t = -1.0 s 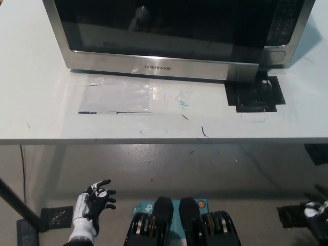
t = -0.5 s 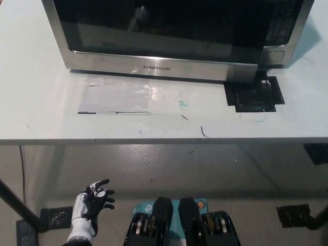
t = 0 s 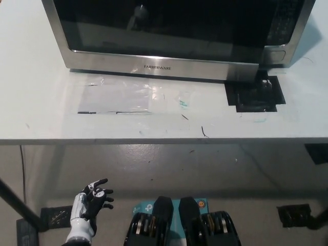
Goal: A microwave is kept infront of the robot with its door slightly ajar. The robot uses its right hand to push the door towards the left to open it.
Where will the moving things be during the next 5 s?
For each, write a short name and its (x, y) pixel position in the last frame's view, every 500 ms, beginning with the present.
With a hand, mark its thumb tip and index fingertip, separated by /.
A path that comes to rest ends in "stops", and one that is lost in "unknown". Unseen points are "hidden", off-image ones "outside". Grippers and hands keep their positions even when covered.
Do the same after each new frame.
microwave door with dark window: (161, 32) (161, 32) (161, 32) (160, 32) (159, 44) (158, 62) (142, 76) (107, 93) (63, 107) (34, 111) (24, 106)
right robot hand: outside (298, 20)/(314, 1) (254, 28)/(305, 1) (234, 27)/(282, 3) (227, 67)/(275, 46) (215, 114)/(256, 84) (202, 158)/(229, 119) (184, 191)/(206, 148) (211, 188)/(233, 152) (266, 186)/(285, 163) (285, 196)/(300, 181)

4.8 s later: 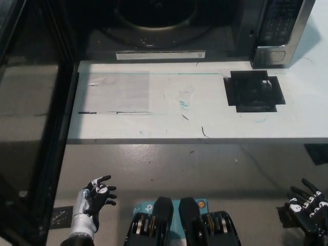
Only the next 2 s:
microwave door with dark window: (26, 109) (22, 103) (21, 102) (23, 104) (25, 108)
left robot hand: (116, 188)/(110, 177) (116, 184)/(111, 173) (117, 183)/(112, 171) stops
right robot hand: (288, 195)/(303, 180) (281, 197)/(295, 183) (282, 196)/(294, 183) (283, 195)/(296, 181) (283, 192)/(296, 179)

